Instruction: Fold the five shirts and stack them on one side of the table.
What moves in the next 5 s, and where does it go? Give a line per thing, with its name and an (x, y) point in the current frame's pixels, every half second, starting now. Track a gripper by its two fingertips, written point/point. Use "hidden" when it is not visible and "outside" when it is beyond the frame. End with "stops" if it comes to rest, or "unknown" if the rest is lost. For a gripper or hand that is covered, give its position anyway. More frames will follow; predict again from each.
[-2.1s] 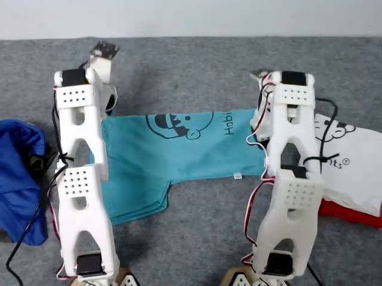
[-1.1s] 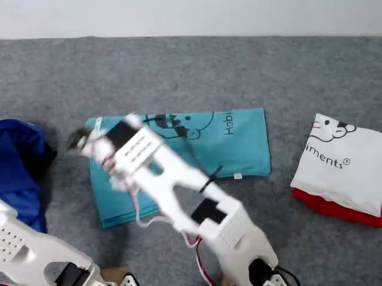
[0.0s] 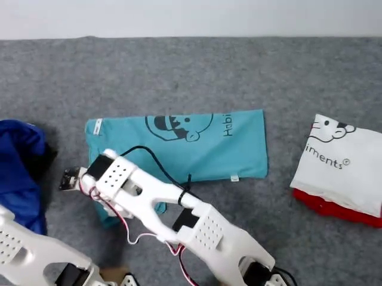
teal printed shirt: (171, 159) (174, 152) (177, 147) (177, 146) (178, 146) (178, 145) (178, 145) (178, 145) (178, 145) (178, 145) (184, 145)
right gripper: (118, 213)/(124, 209) (124, 182)/(129, 178) (128, 157)/(133, 153) (122, 157)/(128, 152) (117, 157)/(123, 151) (122, 152)/(129, 146) (130, 147)/(138, 139) (173, 132)/(183, 127) (233, 125)/(248, 122) (237, 136)/(257, 133) (247, 136)/(258, 134)

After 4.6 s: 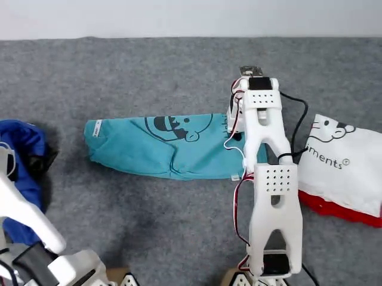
teal printed shirt: (178, 145) (185, 145) (198, 145) (183, 143) (164, 143) (156, 144) (157, 143) (157, 144) (156, 146) (155, 148) (153, 150)
left gripper: (16, 174)/(7, 179) (16, 174)/(7, 179) (16, 174)/(7, 179) (26, 169)/(16, 173) (34, 164)/(25, 168) (38, 162)/(29, 166) outside outside outside outside outside
right gripper: (237, 138)/(255, 135) (249, 136)/(258, 134) (256, 128)/(262, 128) (202, 126)/(207, 125) (148, 135)/(153, 132) (122, 147)/(127, 143) (156, 129)/(161, 125) (156, 131)/(160, 127) (146, 138)/(151, 134) (152, 135)/(158, 131) (161, 130)/(168, 125)

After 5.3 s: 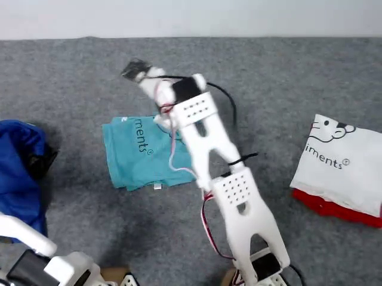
left gripper: outside outside outside outside outside outside outside outside outside (77, 138)/(66, 140) (104, 131)/(95, 130)
right gripper: (167, 126)/(174, 122) (153, 134)/(160, 128) (140, 139)/(147, 133) (135, 138)/(142, 132) (129, 149)/(136, 143) (121, 165)/(128, 159) (130, 150)/(138, 144) (154, 135)/(162, 130) (171, 131)/(180, 127) (218, 123)/(227, 121) (281, 120)/(290, 121)

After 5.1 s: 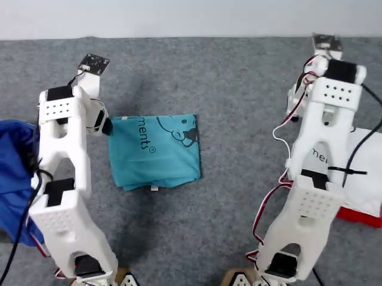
teal printed shirt: (153, 151) (155, 151) (154, 149) (152, 140) (153, 142) (153, 142) (153, 142) (152, 144) (151, 145) stops
left gripper: (110, 129)/(101, 127) (125, 132)/(118, 131) (122, 125)/(118, 125) (128, 104)/(123, 105) (138, 110)/(127, 110) (93, 111)/(83, 113) (38, 131)/(29, 135) (6, 149)/(0, 156) outside outside outside
right gripper: (293, 119)/(303, 121) (291, 121)/(301, 123) (291, 121)/(301, 123) (292, 119)/(302, 121) (301, 116)/(311, 118) (243, 125)/(253, 124) (175, 148)/(185, 143) (136, 162)/(145, 155) (123, 150)/(132, 144) (132, 147)/(142, 141) (144, 149)/(157, 141)

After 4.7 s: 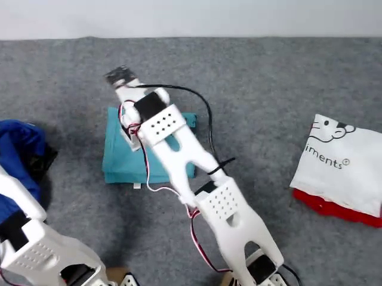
teal printed shirt: (150, 147) (150, 147) (150, 147) (159, 145) (218, 128) (242, 122) (247, 121) (247, 121) (247, 119) (246, 114) (270, 121)
left gripper: outside outside (4, 149)/(0, 155) (8, 143)/(2, 150) (10, 142)/(2, 149) (10, 142)/(2, 149) (10, 142)/(2, 149) (10, 142)/(2, 149) (10, 142)/(2, 149) (10, 142)/(2, 149) (12, 139)/(5, 147)
right gripper: (136, 146)/(146, 139) (150, 151)/(165, 143) (164, 155)/(185, 146) (180, 146)/(190, 142) (244, 122)/(249, 120) (269, 111)/(279, 107) (257, 104)/(272, 108) (242, 113)/(258, 119) (242, 120)/(253, 125) (248, 110)/(254, 113) (277, 108)/(283, 110)

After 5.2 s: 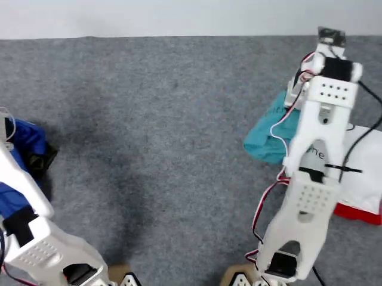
teal printed shirt: (286, 127) (314, 140) (337, 146) (336, 137) (339, 151) (342, 156) stops
left gripper: (13, 137)/(6, 145) (18, 135)/(11, 143) (20, 135)/(13, 143) (21, 136)/(14, 144) (22, 136)/(15, 145) (22, 136)/(15, 145) (23, 137)/(16, 146) (25, 139)/(18, 147) (27, 141)/(20, 149) (31, 140)/(24, 148) (36, 138)/(27, 145)
right gripper: (295, 110)/(301, 111) (326, 125)/(332, 127) (353, 133)/(358, 136) (349, 125)/(355, 128) (358, 140)/(365, 145) (353, 148)/(364, 153) (336, 150)/(349, 156) (349, 161)/(360, 167) (362, 168)/(371, 174) (372, 156)/(379, 163) (362, 155)/(370, 161)

